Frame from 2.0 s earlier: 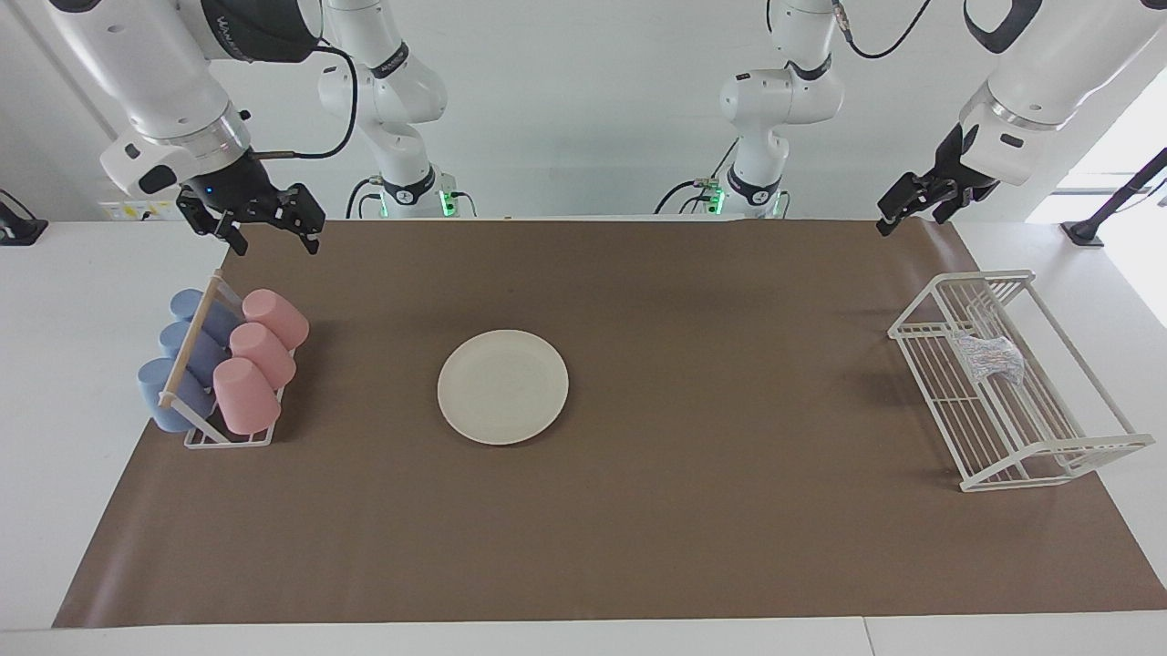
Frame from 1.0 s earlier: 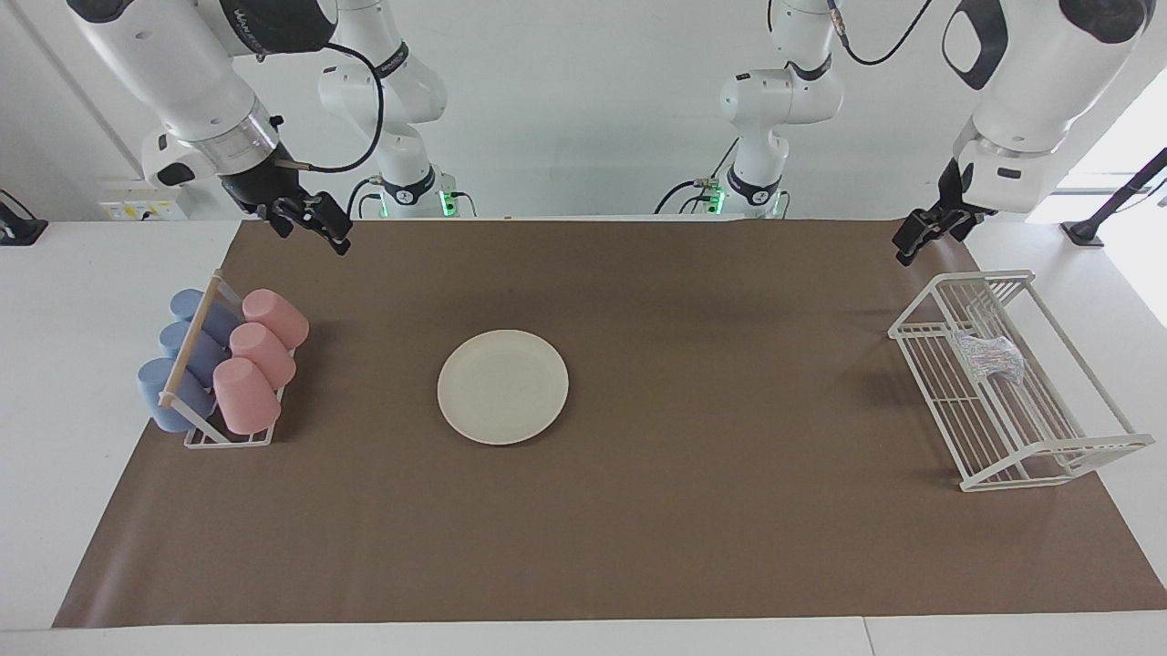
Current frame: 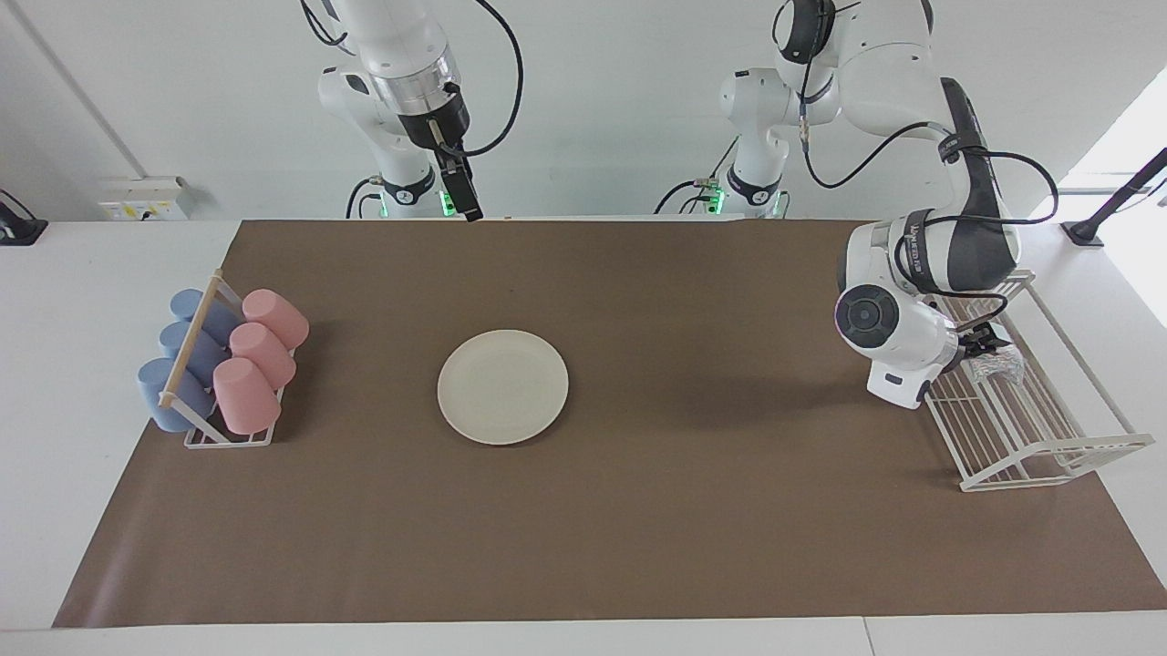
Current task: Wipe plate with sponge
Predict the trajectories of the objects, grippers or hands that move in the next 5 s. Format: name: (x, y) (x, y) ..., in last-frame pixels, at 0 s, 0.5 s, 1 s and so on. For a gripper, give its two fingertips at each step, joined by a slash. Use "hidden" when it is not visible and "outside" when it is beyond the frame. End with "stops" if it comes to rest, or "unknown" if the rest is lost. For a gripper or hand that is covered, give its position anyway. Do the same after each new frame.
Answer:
silvery mesh sponge: (990, 357) (995, 360) (1002, 362) (981, 353) (890, 313) (799, 272) (723, 231) (664, 200) (643, 184) stops
robot's left gripper: (933, 372)/(993, 349) (944, 371)/(997, 354) (971, 364)/(975, 363) (966, 352)/(970, 351) (892, 293)/(895, 292) (828, 262)/(829, 262) (754, 227)/(754, 228) (688, 196)/(688, 198) (667, 179)/(667, 181) stops
robot's right gripper: (464, 174)/(476, 219) (476, 177)/(482, 223) (529, 182)/(534, 223) (528, 181)/(533, 222) (527, 181)/(532, 222) (527, 181)/(532, 222) (557, 176)/(559, 215) (626, 168)/(634, 200) (636, 176)/(646, 206) (641, 188)/(646, 203) (644, 194)/(645, 196)

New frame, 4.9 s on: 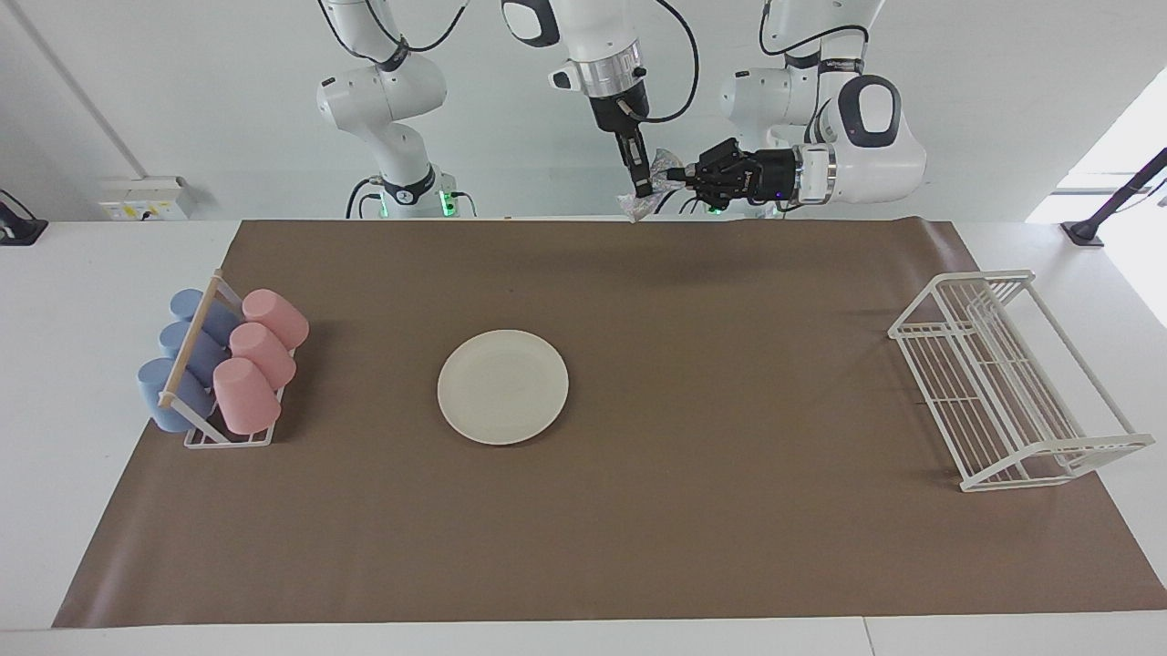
silvery mesh sponge: (649, 186) (630, 199) (596, 244) (551, 307) (522, 353) (488, 380) (484, 380) (521, 372) (516, 378) (498, 385) (533, 370)
robot's left gripper: (671, 176)/(670, 178) (674, 160)/(672, 190) (687, 167)/(690, 205) (704, 203)/(723, 234) (732, 240)/(764, 261) (749, 264)/(789, 273) stops
robot's right gripper: (644, 194)/(645, 196) (640, 198)/(641, 199) (560, 289)/(561, 291) (525, 354)/(526, 356) (520, 364)/(521, 366) (478, 391)/(479, 392) (474, 392)/(475, 394) (529, 377)/(530, 379) (501, 390)/(502, 391) (484, 396)/(485, 398) (535, 375)/(536, 377)

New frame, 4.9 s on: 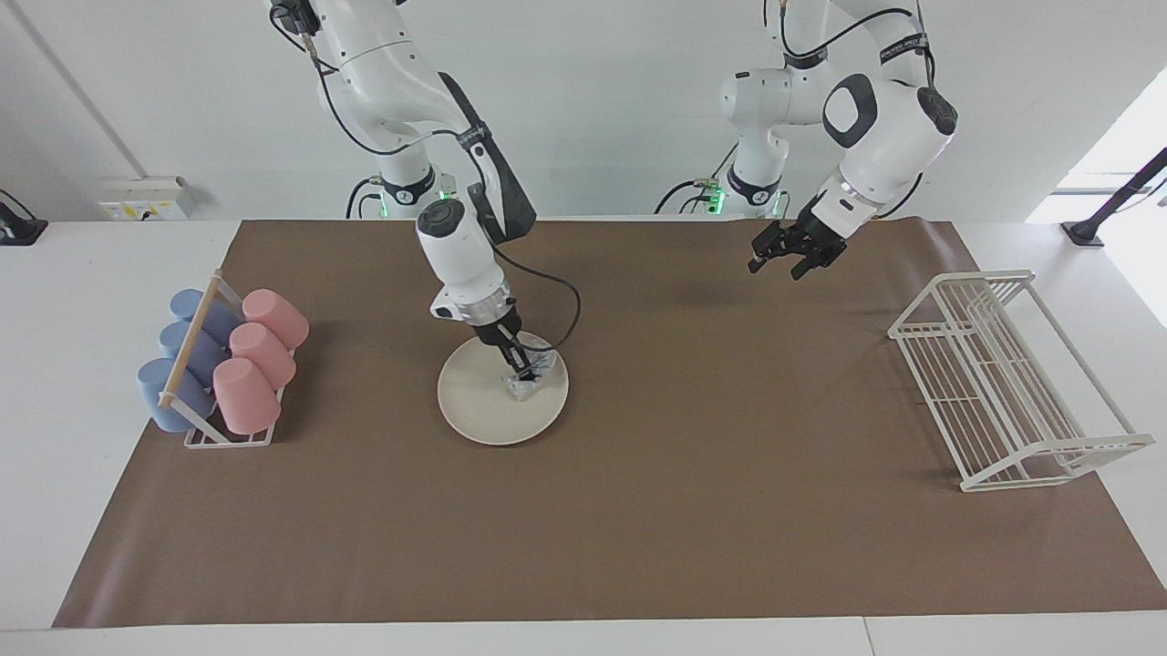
silvery mesh sponge: (531, 372) (543, 362) (551, 335) (568, 285) (589, 250) (592, 239) (595, 229) (596, 224) (598, 224) (605, 224) (636, 239)
robot's left gripper: (754, 271)/(793, 277) (754, 271)/(793, 277) (755, 272)/(793, 277) (731, 252)/(753, 264) (716, 221)/(722, 243) (658, 195)/(671, 224) (625, 201)/(643, 231) (617, 209)/(631, 231) (611, 217)/(614, 220) (623, 220)/(624, 222) (648, 234)/(650, 235)
robot's right gripper: (527, 379)/(528, 381) (537, 374)/(538, 376) (548, 345)/(548, 348) (562, 295)/(563, 298) (593, 241)/(593, 244) (593, 230)/(593, 233) (593, 229)/(593, 232) (592, 229)/(592, 231) (590, 228)/(591, 230) (563, 216)/(571, 237) (435, 225)/(478, 256)

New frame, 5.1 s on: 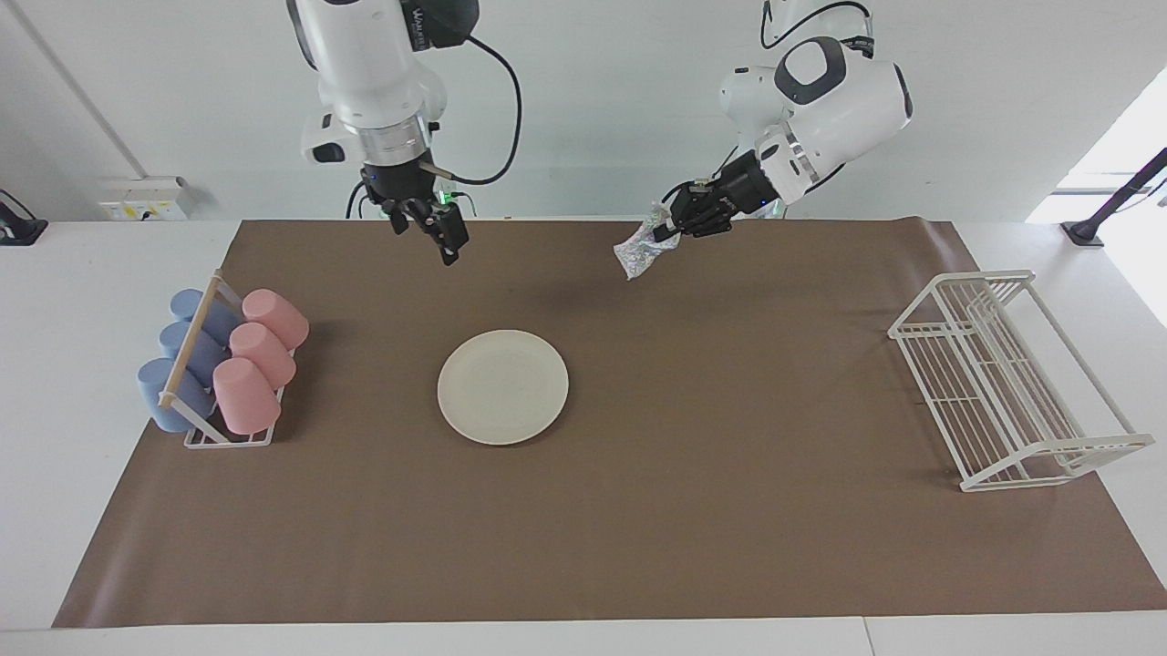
silvery mesh sponge: (645, 244) (701, 256) (779, 262) (862, 259) (957, 287) (997, 328) (997, 344) (995, 346) (989, 343) stops
robot's left gripper: (659, 238)/(661, 239) (705, 255)/(708, 255) (782, 257)/(786, 257) (857, 249)/(861, 248) (943, 273)/(947, 271) (979, 325)/(983, 323) (982, 341)/(986, 339) (976, 343)/(979, 342) (951, 353)/(998, 335) (939, 354)/(995, 332) (929, 314)/(990, 285)
robot's right gripper: (404, 233)/(450, 262) (306, 239)/(365, 254) (259, 236)/(324, 240) (254, 235)/(321, 234) (243, 232)/(309, 233) stops

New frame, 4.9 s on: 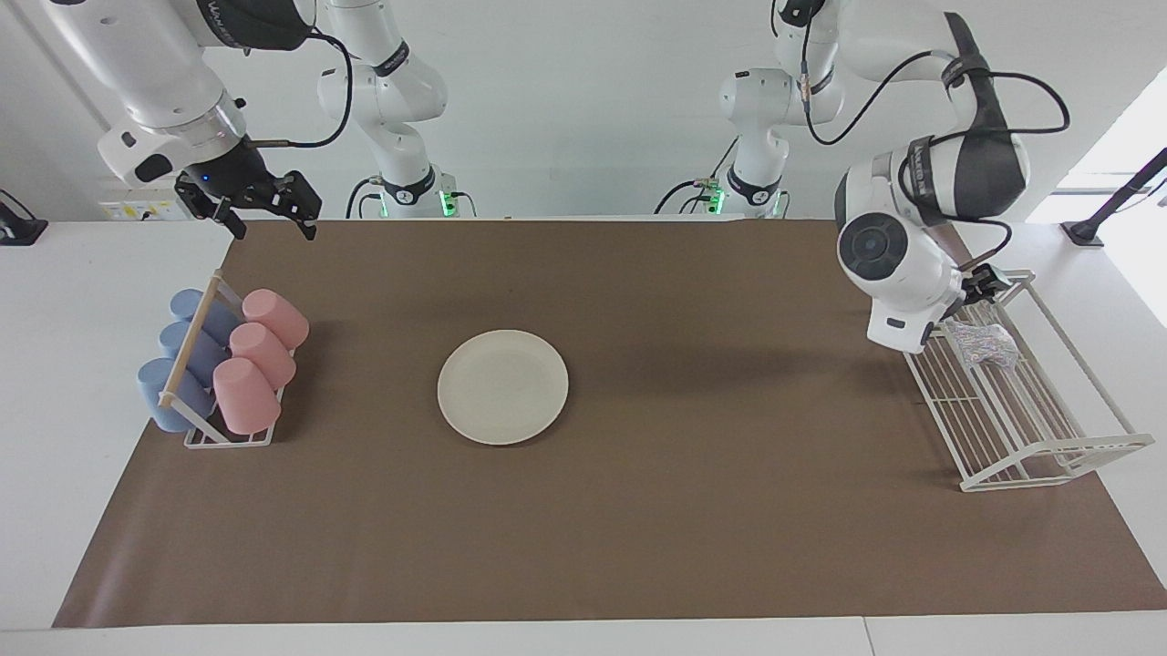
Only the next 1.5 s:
robot's left gripper: (929, 324)/(990, 296) (933, 280)/(991, 254) (902, 243)/(955, 230) (878, 230)/(927, 216)

